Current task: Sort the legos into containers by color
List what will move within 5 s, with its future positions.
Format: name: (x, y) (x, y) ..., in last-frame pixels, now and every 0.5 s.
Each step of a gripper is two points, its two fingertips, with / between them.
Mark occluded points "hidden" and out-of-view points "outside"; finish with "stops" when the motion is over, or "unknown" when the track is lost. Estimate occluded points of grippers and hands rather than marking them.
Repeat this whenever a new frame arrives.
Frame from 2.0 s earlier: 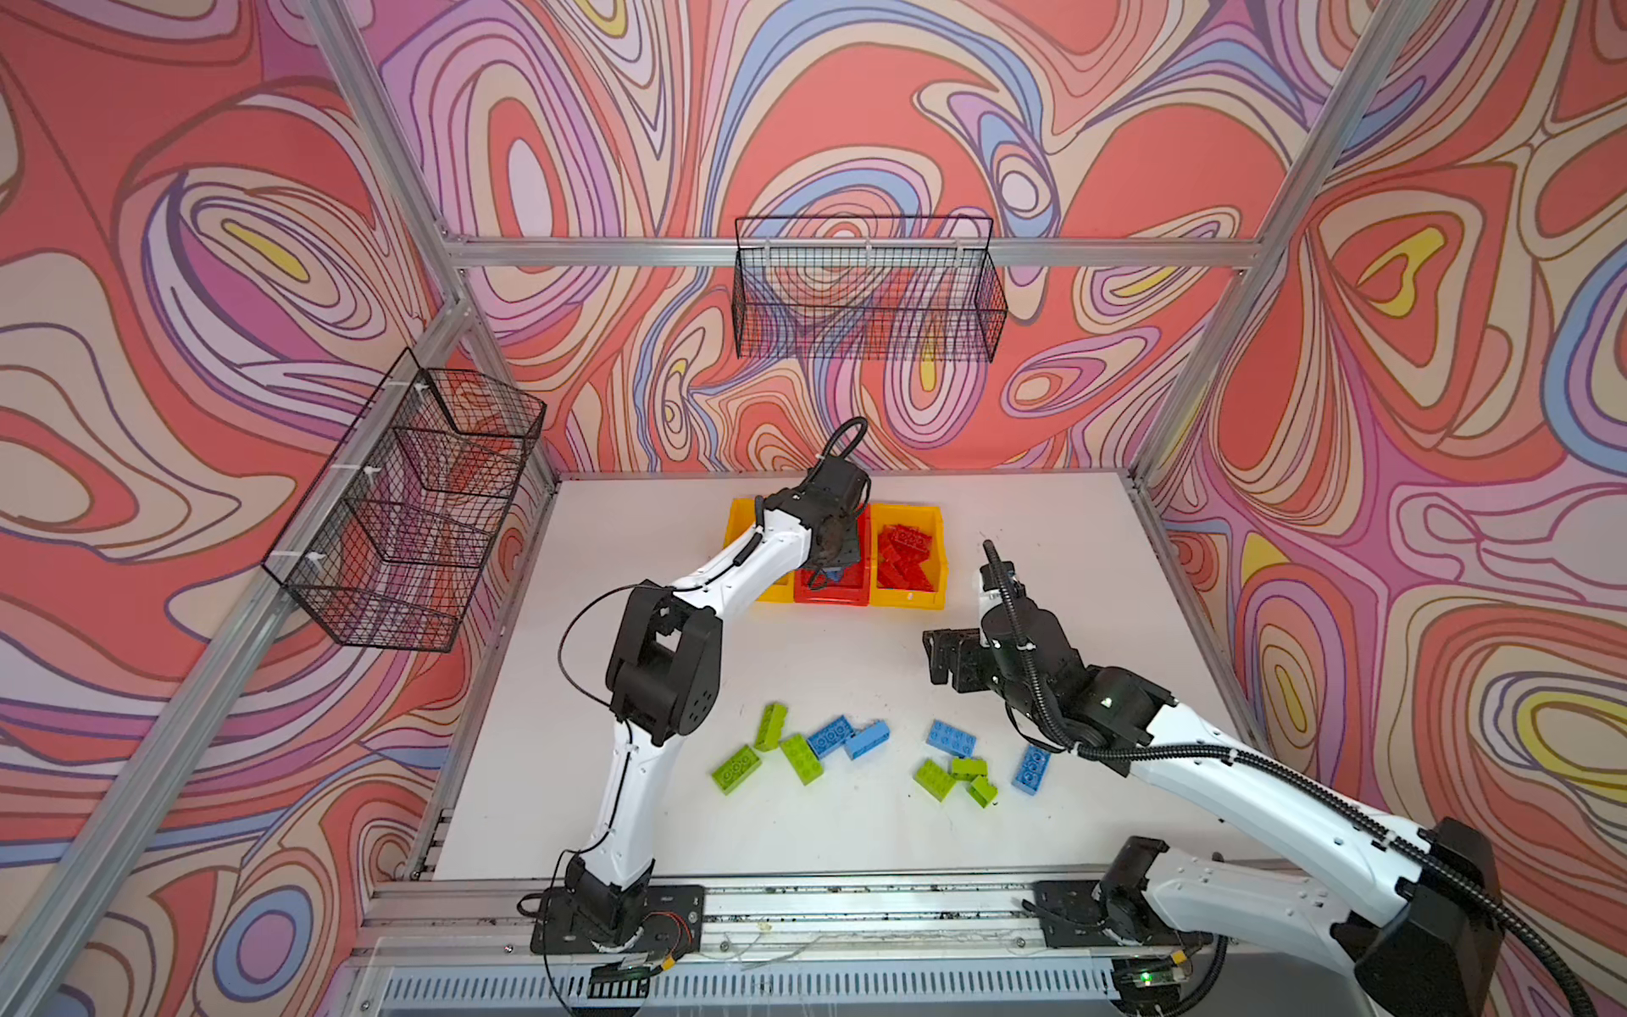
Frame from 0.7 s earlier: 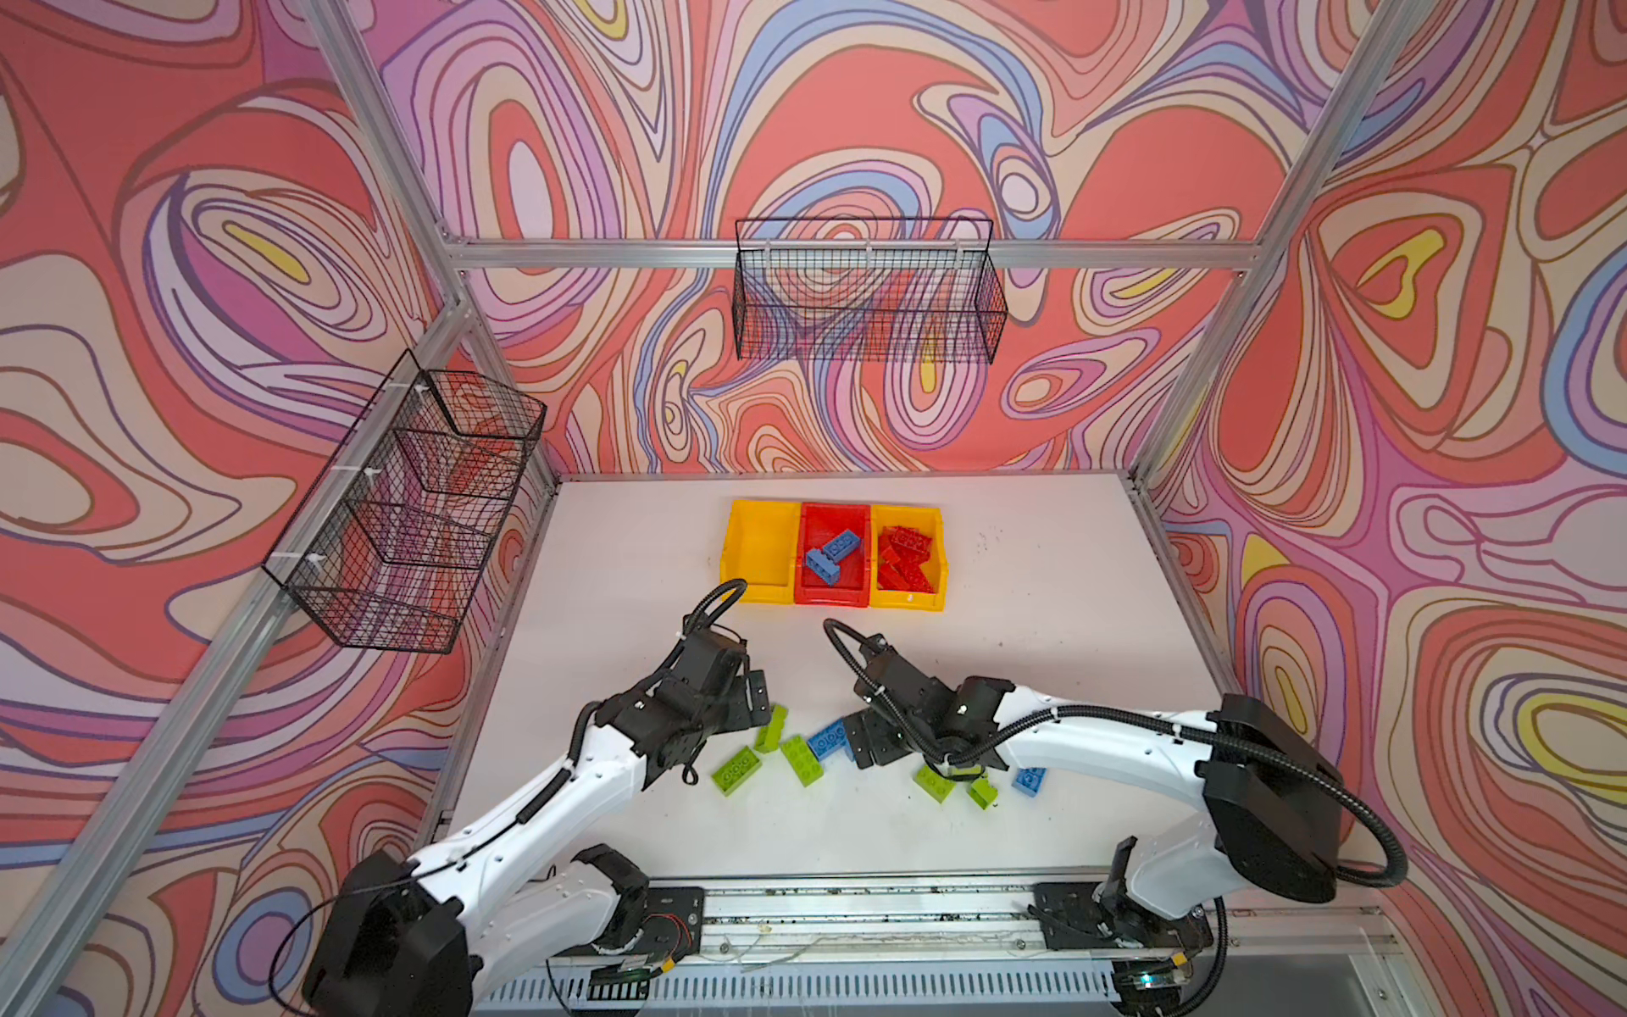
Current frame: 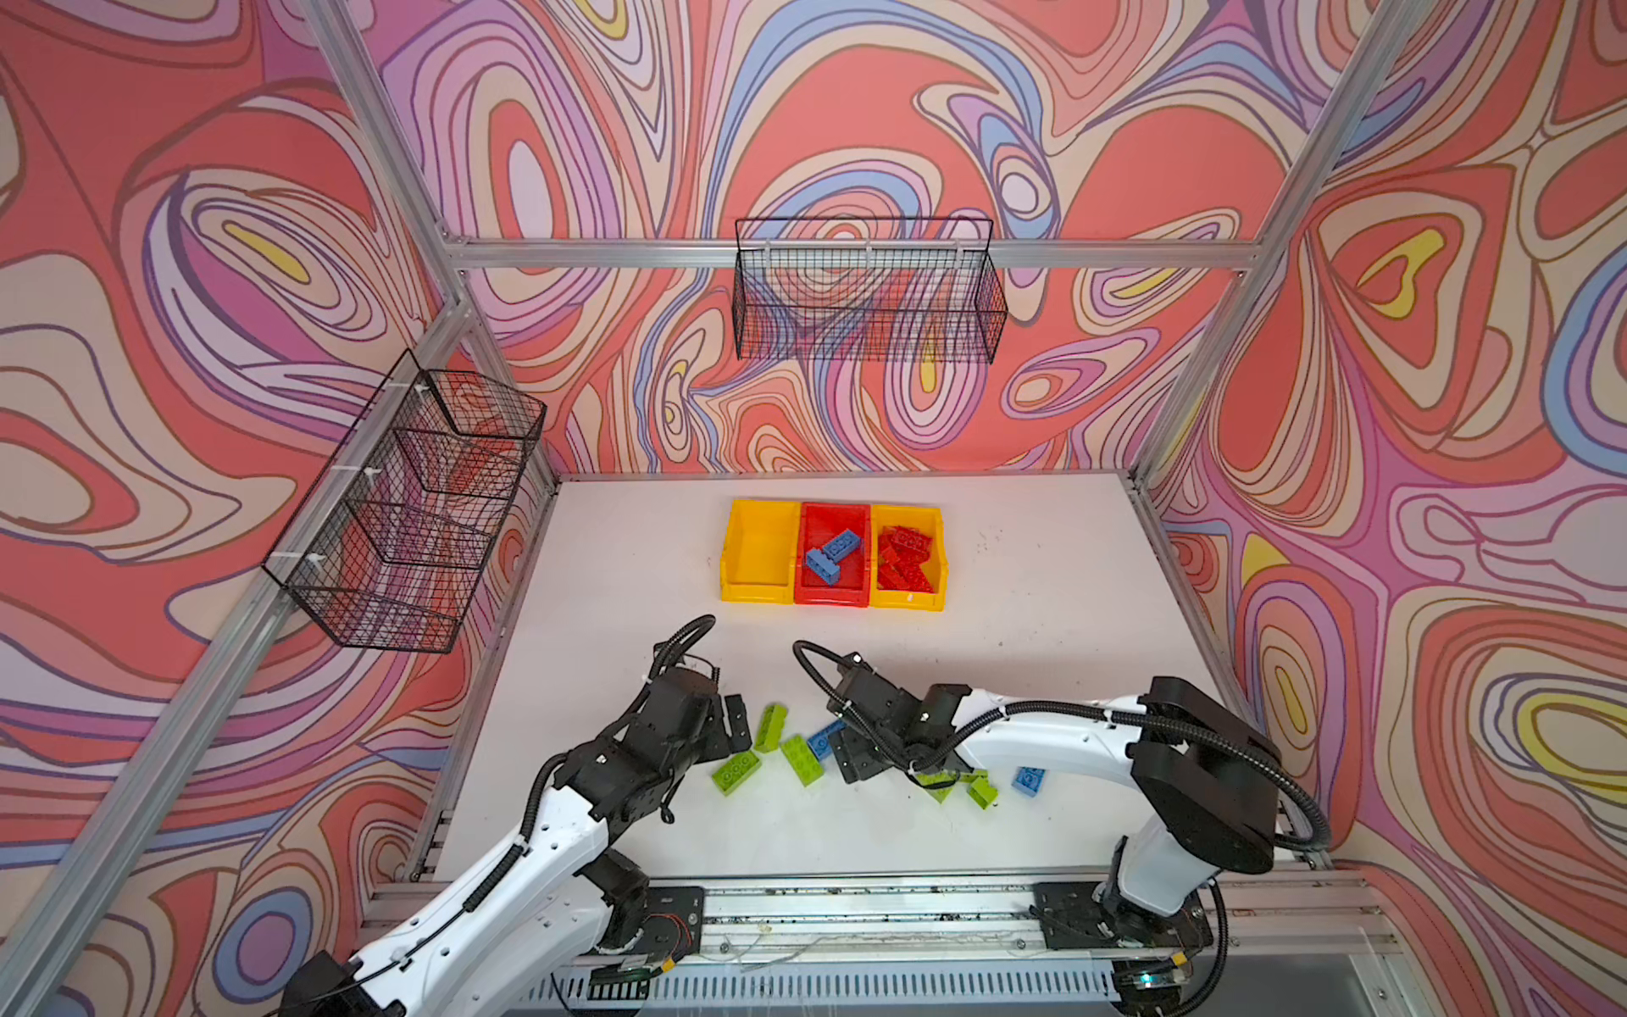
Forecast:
blue lego brick: (829, 735) (827, 731) (826, 730) (826, 730) (826, 730) hidden hidden hidden hidden hidden (852, 573)
left gripper: (742, 699)/(747, 745) (748, 697)/(753, 745) (759, 689)/(762, 737) (771, 678)/(771, 726) (773, 674)/(773, 722) (764, 706)/(764, 755) (756, 724)/(756, 773) (754, 730)/(752, 778) (759, 721)/(758, 769) (773, 700)/(771, 747) (793, 682)/(787, 729)
right gripper: (836, 742)/(852, 775) (840, 688)/(855, 721) (834, 611)/(847, 641) (823, 538)/(833, 569) (819, 544)/(829, 590) (811, 666)/(818, 706) (810, 712)/(815, 748) (812, 707)/(817, 737) (825, 631)/(830, 660) (830, 543)/(835, 575) (838, 532)/(841, 568)

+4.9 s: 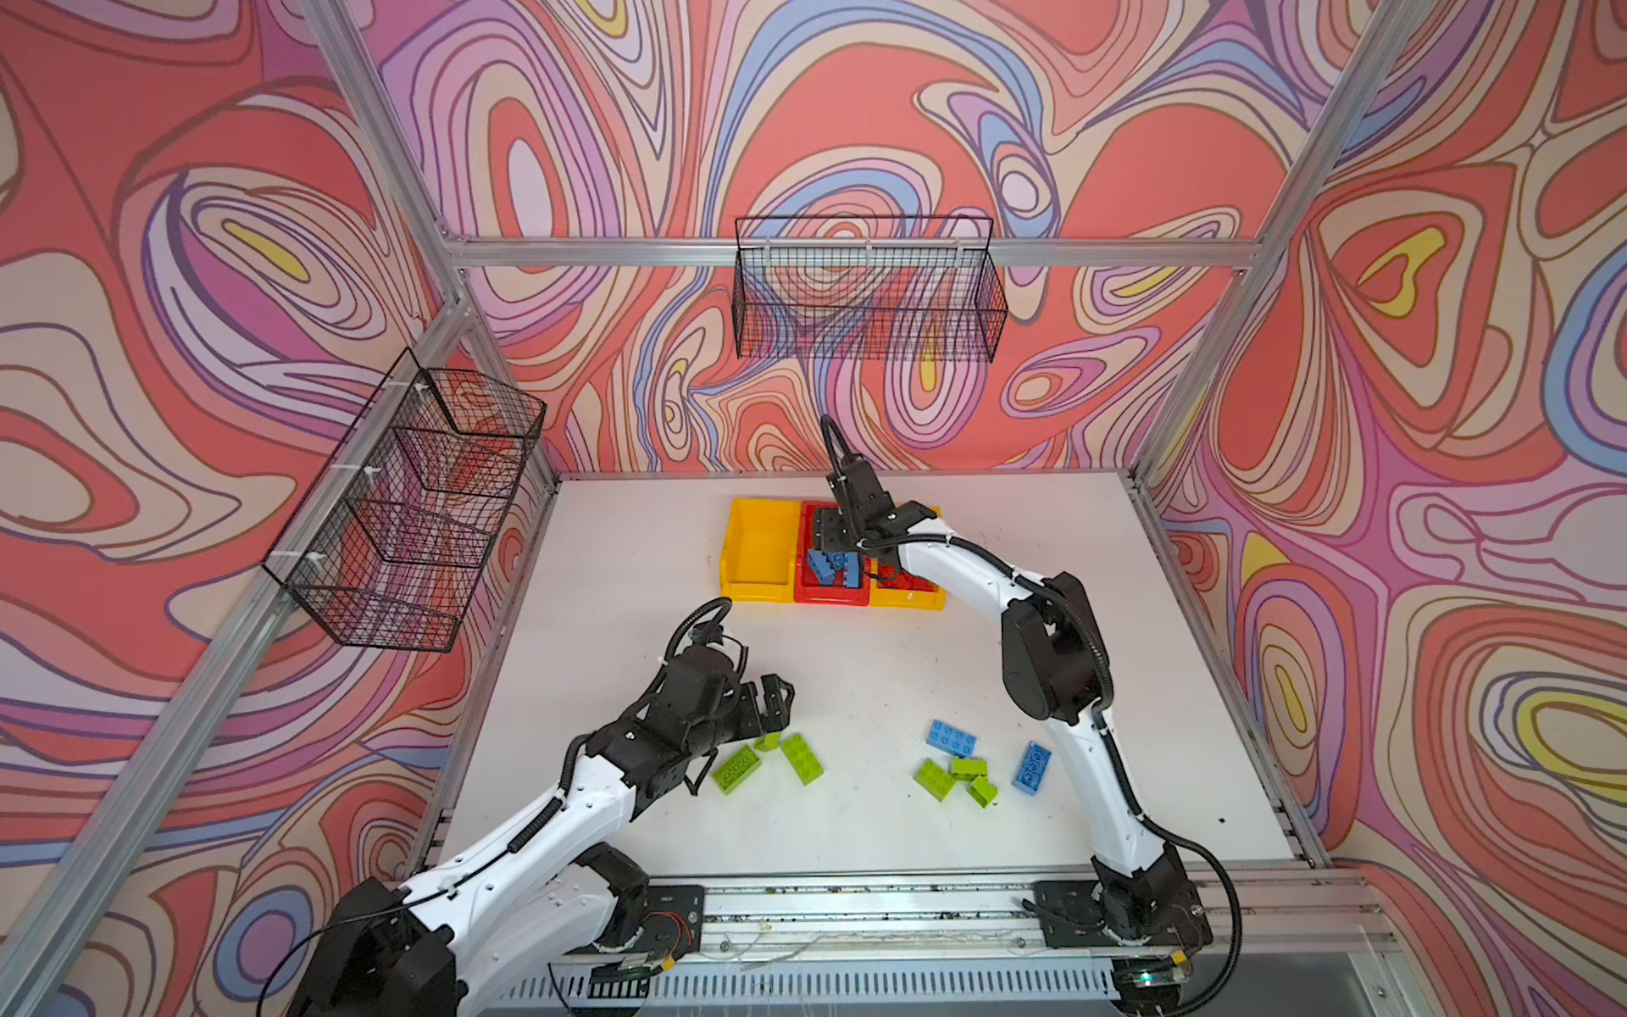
blue lego brick: (1032, 768) (1032, 768) (1032, 768) (1028, 768) (978, 686) (866, 562) hidden (834, 547) stops
left gripper: (788, 681)/(783, 727) (813, 686)/(803, 735) (861, 694)/(844, 740) (869, 694)/(852, 740) (859, 690)/(844, 738) (824, 687)/(817, 737) (798, 684)/(795, 735) (820, 680)/(811, 733) (832, 697)/(818, 749) stops
right gripper: (816, 516)/(821, 552) (928, 595)/(923, 633) (1003, 705)/(998, 741) (1012, 739)/(1011, 772) (969, 661)/(967, 692) (857, 531)/(858, 561) (823, 518)/(828, 556) (892, 594)/(893, 637) (920, 678)/(922, 725) (922, 707)/(926, 749) (920, 722)/(928, 758)

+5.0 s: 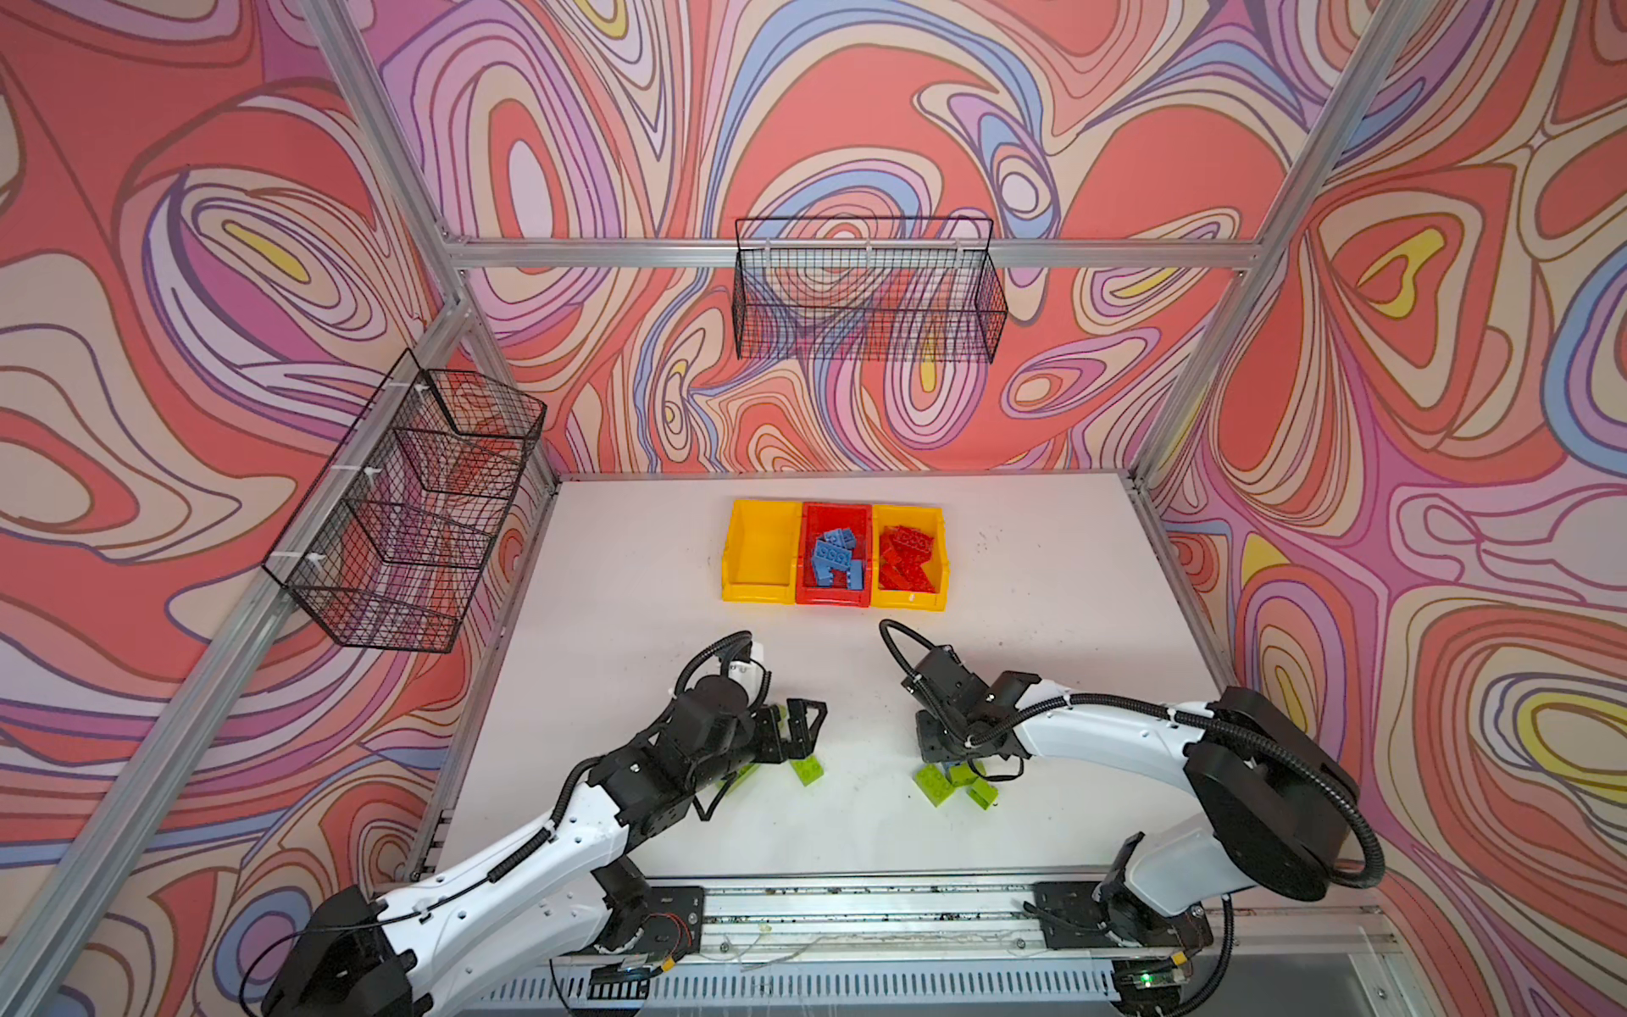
left gripper: (824, 704)/(811, 755) (808, 707)/(801, 758) (789, 701)/(787, 751) (790, 692)/(790, 739) (794, 702)/(790, 743) (788, 714)/(783, 745) (796, 697)/(788, 727) (808, 656)/(801, 686) (802, 607)/(794, 639) (795, 559)/(787, 592) (805, 605)/(791, 635)
right gripper: (920, 722)/(928, 758) (885, 676)/(892, 709) (826, 563)/(832, 594) (828, 525)/(833, 560) (860, 552)/(864, 597) (887, 597)/(895, 641) (897, 608)/(910, 653) (910, 615)/(923, 664) (917, 620)/(931, 668) (924, 625)/(939, 673) (927, 634)/(943, 682)

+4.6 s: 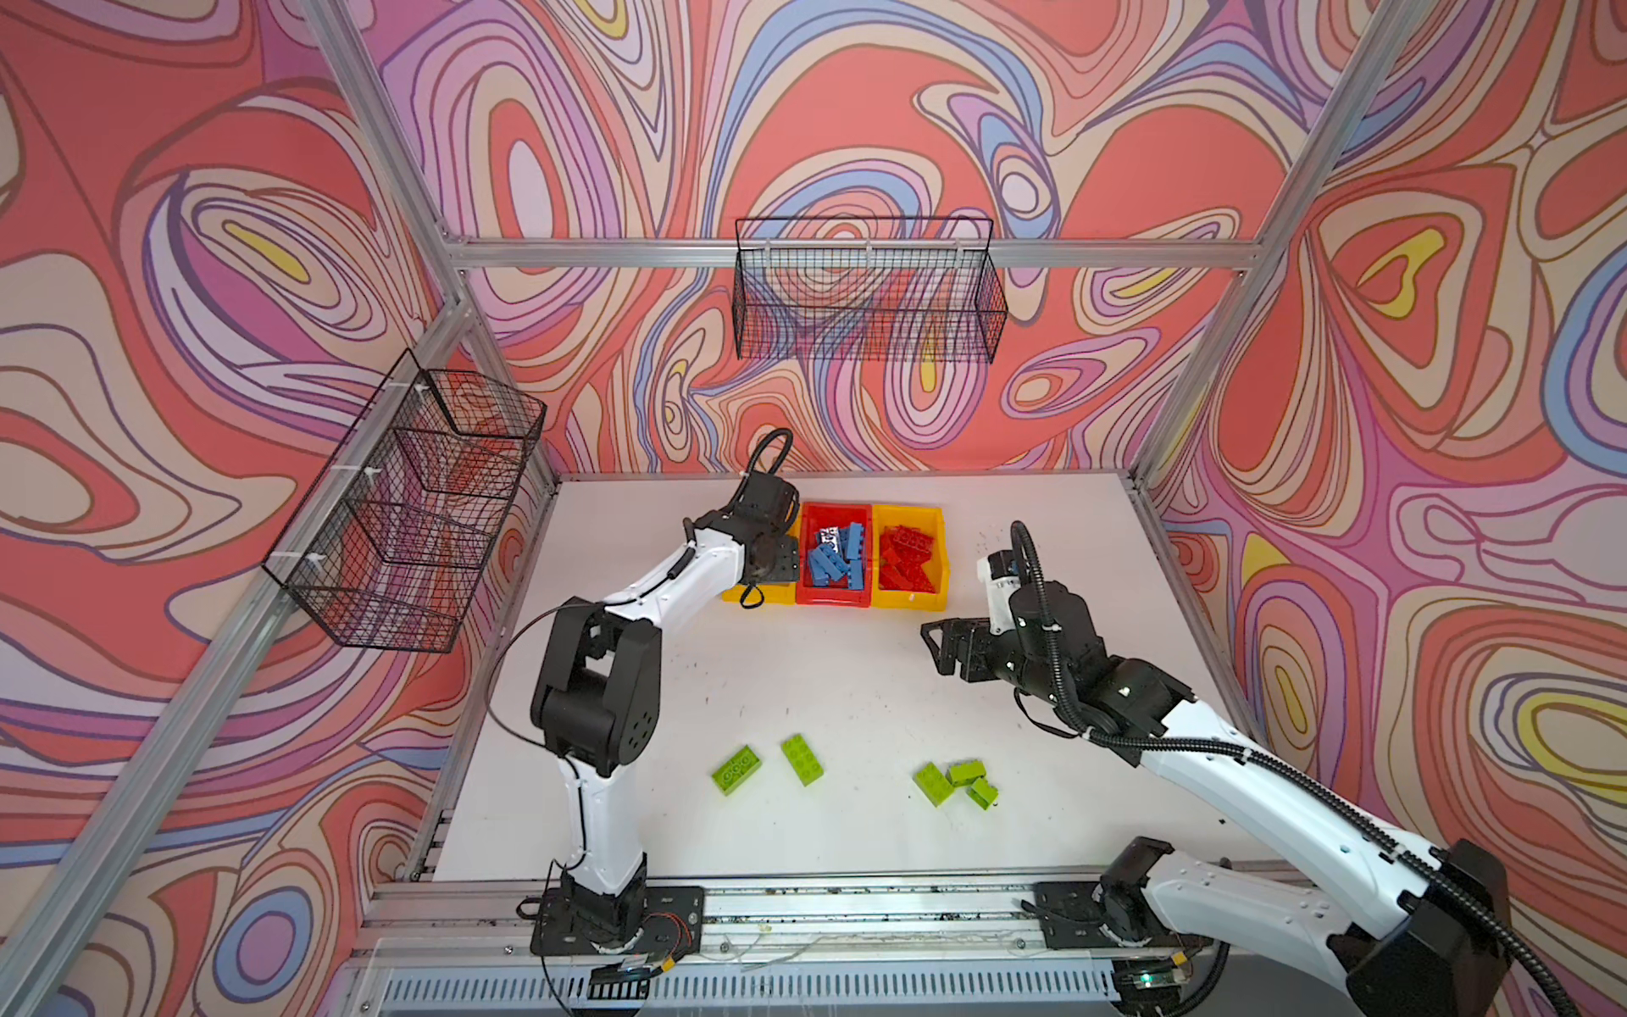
green lego brick: (801, 758) (803, 758) (804, 758) (806, 758) (806, 758) hidden hidden hidden hidden hidden (770, 567)
left gripper: (793, 549)/(786, 582) (808, 619)/(792, 648) (822, 689)/(798, 713) (834, 745)/(803, 766) (837, 750)/(802, 771) (838, 757)/(807, 775) (833, 735)/(804, 756) (818, 627)/(794, 648) (798, 536)/(773, 554) (791, 575)/(776, 604) (772, 680)/(767, 723)
right gripper: (925, 625)/(941, 674) (927, 636)/(943, 685) (929, 647)/(946, 696) (931, 657)/(949, 705) (934, 663)/(952, 711) (939, 669)/(956, 717) (940, 671)/(958, 719) (937, 667)/(955, 713) (936, 660)/(953, 707) stops

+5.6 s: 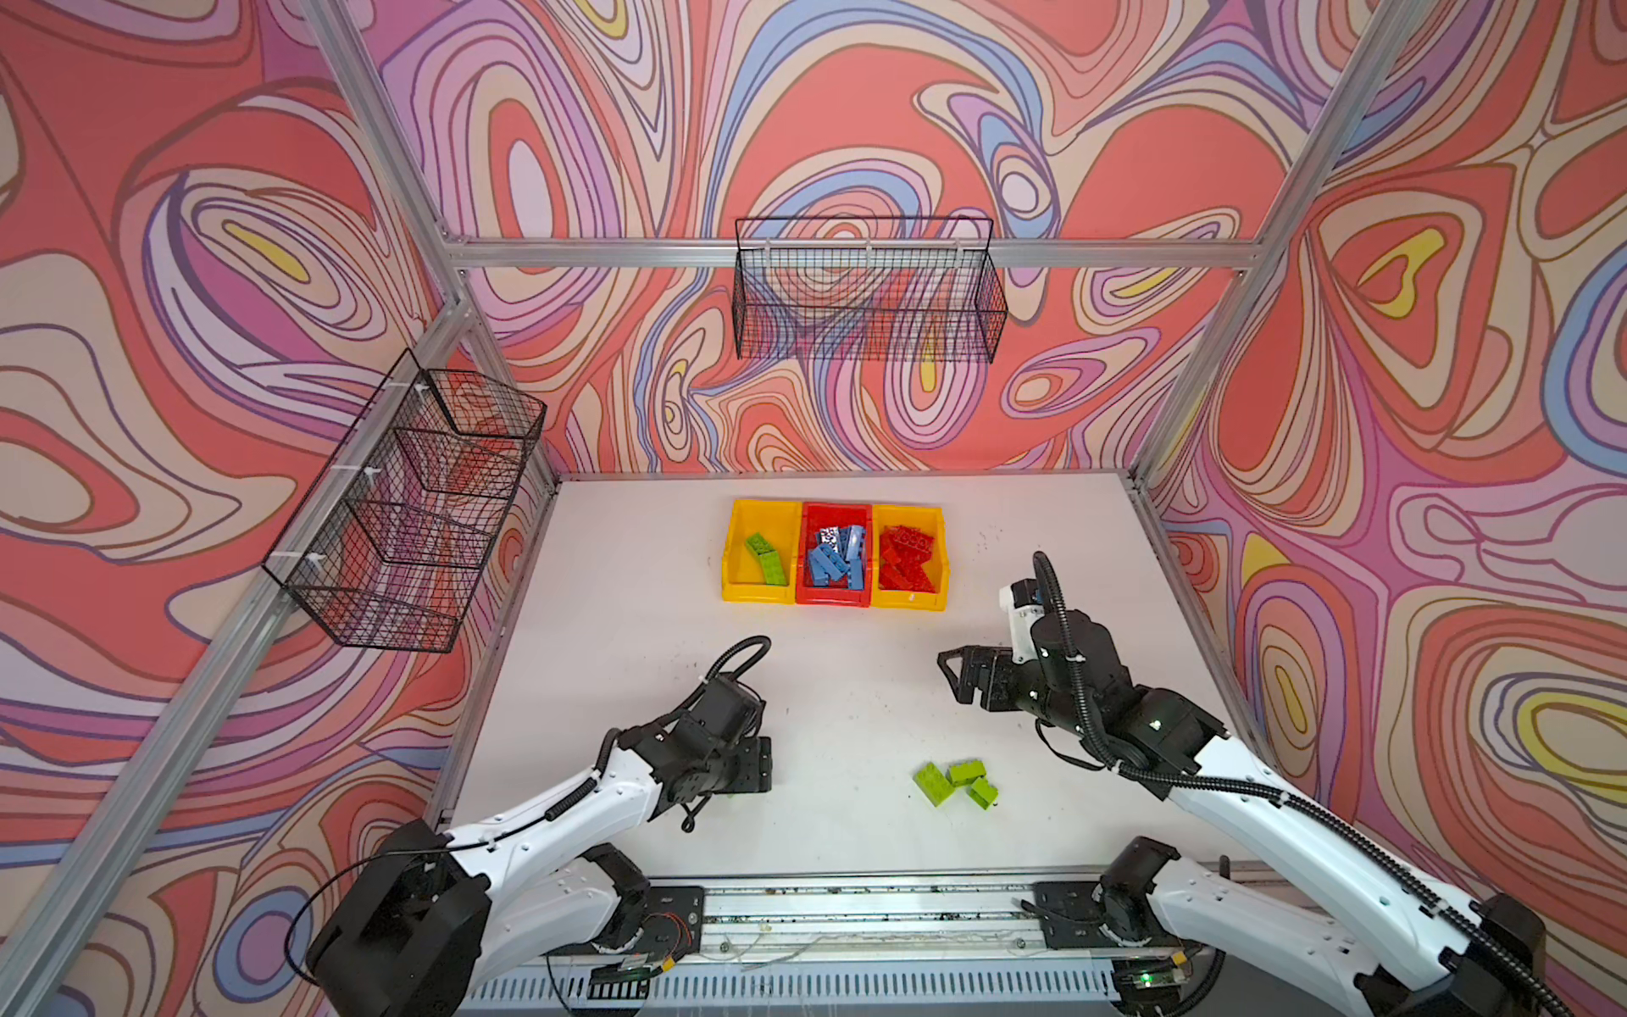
green lego brick: hidden hidden (760, 781) hidden (780, 539) (780, 544) hidden (780, 544) stops
left gripper: (770, 745)/(763, 791) (791, 760)/(778, 801) (789, 752)/(772, 780) (808, 686)/(793, 714) (805, 563)/(786, 585) (801, 511)/(788, 539) (806, 582)/(806, 625) (752, 699)/(752, 753) (750, 709)/(747, 763) stops
right gripper: (941, 656)/(958, 702) (941, 661)/(961, 707) (947, 664)/(967, 710) (951, 664)/(969, 712) (942, 662)/(958, 708) (933, 659)/(946, 704) (902, 722)/(918, 768) (885, 755)/(895, 803) (887, 760)/(900, 809) (902, 779)/(917, 817) (860, 730)/(874, 764)

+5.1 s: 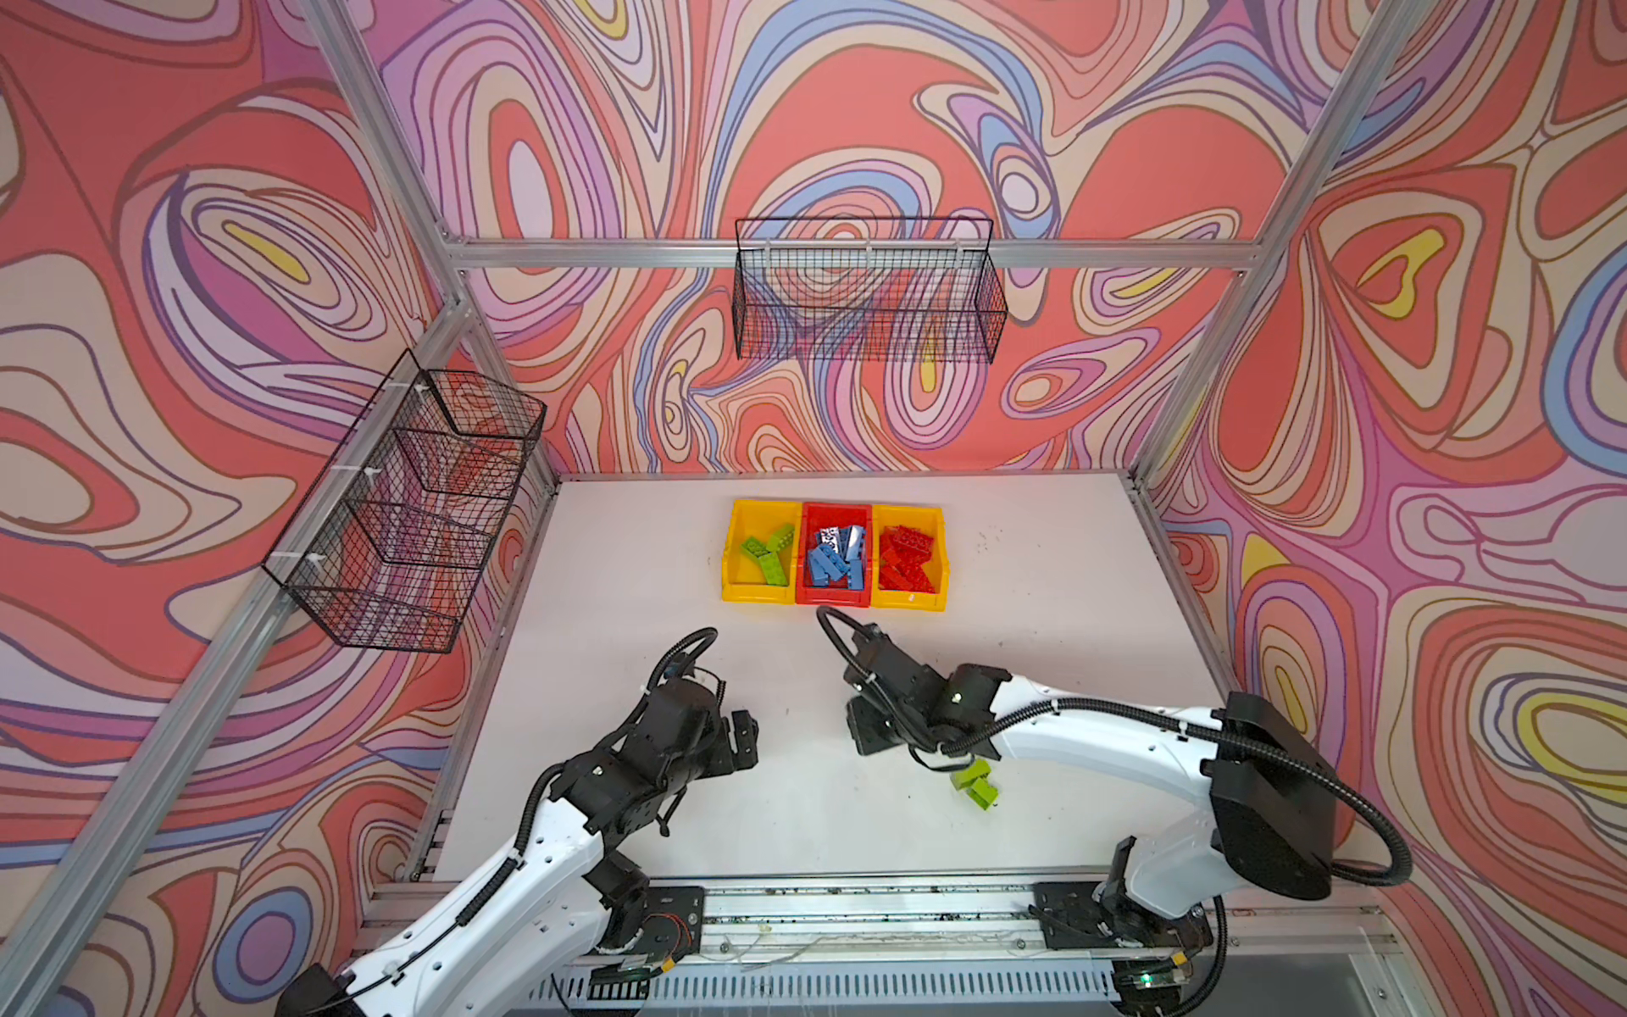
green lego brick: (969, 770) (969, 770) (969, 770) (969, 770) hidden hidden hidden hidden hidden hidden (752, 567)
left gripper: (752, 714)/(752, 765) (760, 702)/(763, 755) (760, 687)/(763, 740) (780, 688)/(777, 739) (822, 717)/(811, 768) (823, 725)/(812, 777) (811, 728)/(803, 779) (789, 723)/(787, 774) (764, 712)/(768, 763) stops
right gripper: (849, 717)/(862, 750) (763, 534)/(770, 567) (750, 523)/(762, 559) (843, 570)/(852, 612) (918, 704)/(925, 752) (935, 751)/(943, 793) (932, 750)/(940, 787) (852, 665)/(861, 699) (762, 565)/(772, 598) (765, 544)/(775, 580) (822, 576)/(833, 618)

